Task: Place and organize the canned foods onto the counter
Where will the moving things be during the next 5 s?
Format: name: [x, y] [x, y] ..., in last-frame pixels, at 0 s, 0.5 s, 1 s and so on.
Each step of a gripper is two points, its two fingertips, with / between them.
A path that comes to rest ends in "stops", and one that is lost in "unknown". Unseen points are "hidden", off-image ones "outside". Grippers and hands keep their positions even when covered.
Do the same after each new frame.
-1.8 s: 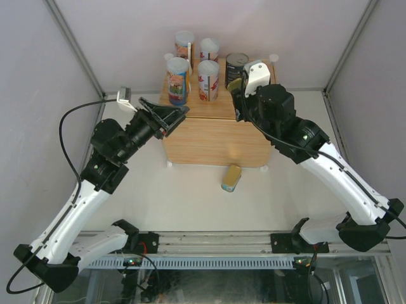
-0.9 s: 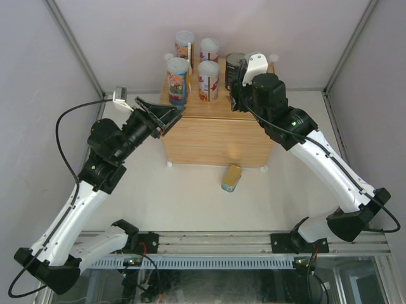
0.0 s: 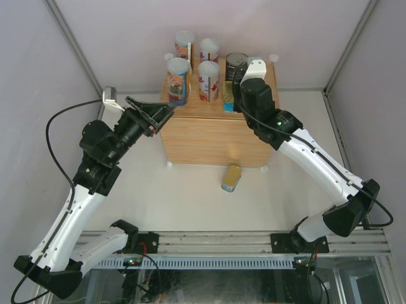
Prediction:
blue Spam tin with gold lid: [231, 96] [231, 96] [231, 96] [231, 96] [231, 96] [232, 95] [232, 91] [232, 90] [236, 92] stops
robot's left gripper: [172, 110]/[175, 103] [172, 110]/[174, 103] [171, 110]/[174, 103] [170, 110]/[173, 104] [170, 111]/[172, 105] [168, 112]/[171, 105] [167, 111]/[169, 104] stops
robot's right gripper: [237, 94]/[239, 94] [227, 97]/[245, 95] [223, 100]/[244, 98] [223, 99]/[244, 97] [221, 100]/[243, 97] [221, 102]/[242, 99] [225, 102]/[237, 100] [225, 101]/[238, 100] [230, 103]/[243, 101] [234, 101]/[247, 100] [230, 102]/[243, 100]

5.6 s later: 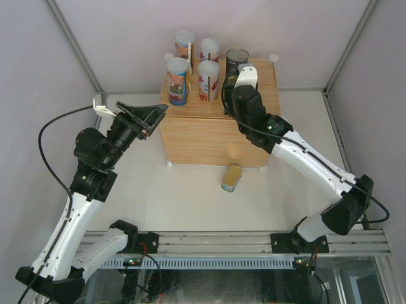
robot's left gripper: [164, 112]/[166, 105] [164, 111]/[167, 104] [163, 111]/[166, 104] [162, 111]/[164, 104] [163, 113]/[165, 106] [161, 112]/[164, 105] [161, 110]/[163, 101] [160, 112]/[163, 101] [153, 118]/[156, 108] [154, 124]/[158, 114] [152, 128]/[156, 119]
robot's right gripper: [231, 98]/[243, 97] [232, 96]/[245, 95] [230, 97]/[243, 96] [226, 101]/[246, 99] [226, 104]/[247, 101] [224, 107]/[247, 104] [227, 132]/[251, 127] [230, 164]/[253, 160] [224, 179]/[251, 177] [223, 178]/[247, 180] [219, 179]/[242, 184]

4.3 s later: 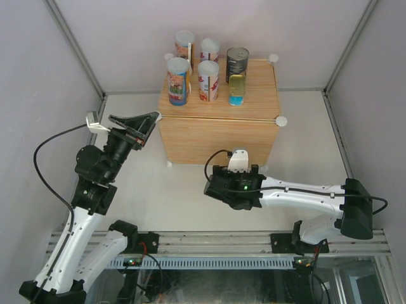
blue Spam tin with gold lid: hidden hidden hidden hidden hidden hidden hidden [218, 183] [212, 172] [211, 153] [207, 146]
robot's left gripper: [154, 122]/[157, 112] [153, 127]/[157, 117] [153, 131]/[157, 122] [151, 133]/[156, 125] [150, 134]/[155, 126] [148, 136]/[153, 128] [147, 136]/[153, 129] [147, 137]/[152, 129] [150, 134]/[155, 128] [162, 126]/[163, 122] [179, 125]/[177, 124]
robot's right gripper: [223, 180]/[248, 180] [220, 177]/[243, 182] [220, 179]/[241, 186] [224, 178]/[243, 185] [225, 178]/[241, 183] [225, 181]/[237, 183] [214, 185]/[226, 185] [210, 186]/[222, 186] [209, 175]/[218, 175] [211, 156]/[215, 156] [209, 146]/[210, 148]

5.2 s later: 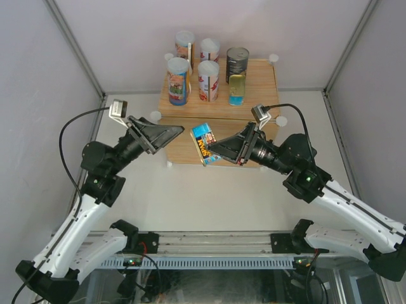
blue Spam tin with gold lid: [206, 144] [204, 141] [202, 139] [201, 139] [200, 139] [202, 139] [203, 137] [205, 136] [205, 132] stops
robot's left gripper: [183, 127]/[181, 127] [191, 131]/[188, 131] [194, 131]/[190, 132] [197, 129]/[193, 130] [199, 129]/[197, 130] [201, 128]/[199, 128] [203, 126]/[200, 126] [203, 126]/[201, 124] [202, 122]/[200, 120] stops
robot's right gripper: [206, 145]/[207, 147] [205, 143]/[205, 144] [202, 141]/[202, 143] [201, 141]/[201, 143] [200, 141]/[200, 143] [201, 140]/[201, 142] [204, 139]/[204, 140] [206, 138]/[206, 140] [208, 132]/[209, 134] [210, 131]/[211, 134] [212, 130]/[215, 132]

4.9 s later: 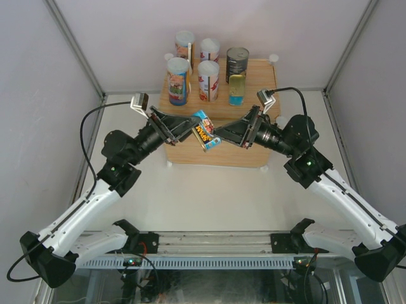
blue Spam tin with gold lid: [206, 130] [207, 132] [205, 131] [203, 128] [201, 128] [200, 126] [199, 125] [198, 124] stops
robot's left gripper: [201, 121]/[199, 117] [202, 122]/[200, 118] [202, 127]/[202, 122] [197, 119]/[197, 114] [196, 120]/[197, 114] [194, 119]/[195, 112] [195, 119]/[194, 112] [194, 118]/[193, 110] stops
robot's right gripper: [212, 130]/[215, 132] [219, 131]/[223, 130] [230, 137]/[242, 130] [218, 150]/[240, 131] [207, 158]/[230, 137] [201, 158]/[219, 138] [194, 154]/[209, 135] [192, 148]/[206, 130] [192, 144]/[206, 128] [191, 140]/[205, 124] [190, 135]/[201, 119]

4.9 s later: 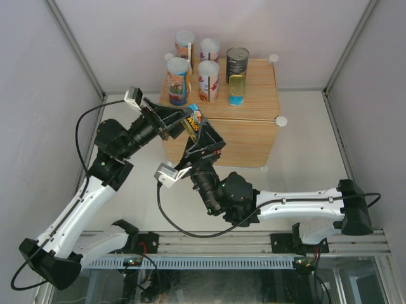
blue Spam tin with gold lid: [196, 123] [196, 123] [196, 123] [197, 123] [197, 123] [198, 122] [199, 121] [201, 119] [205, 117] [213, 110] [220, 103]
robot's left gripper: [193, 117]/[191, 109] [193, 117]/[191, 109] [193, 117]/[191, 109] [194, 117]/[192, 109] [194, 116]/[192, 108] [194, 115]/[192, 108] [194, 115]/[192, 107] [194, 112]/[191, 104] [192, 109]/[188, 101] stops
robot's right gripper: [190, 135]/[202, 119] [189, 132]/[199, 117] [189, 130]/[197, 115] [190, 127]/[196, 115] [190, 126]/[195, 115] [190, 126]/[196, 115] [191, 126]/[196, 115] [193, 124]/[200, 113] [197, 124]/[205, 113] [201, 122]/[209, 111] [206, 116]/[216, 106]

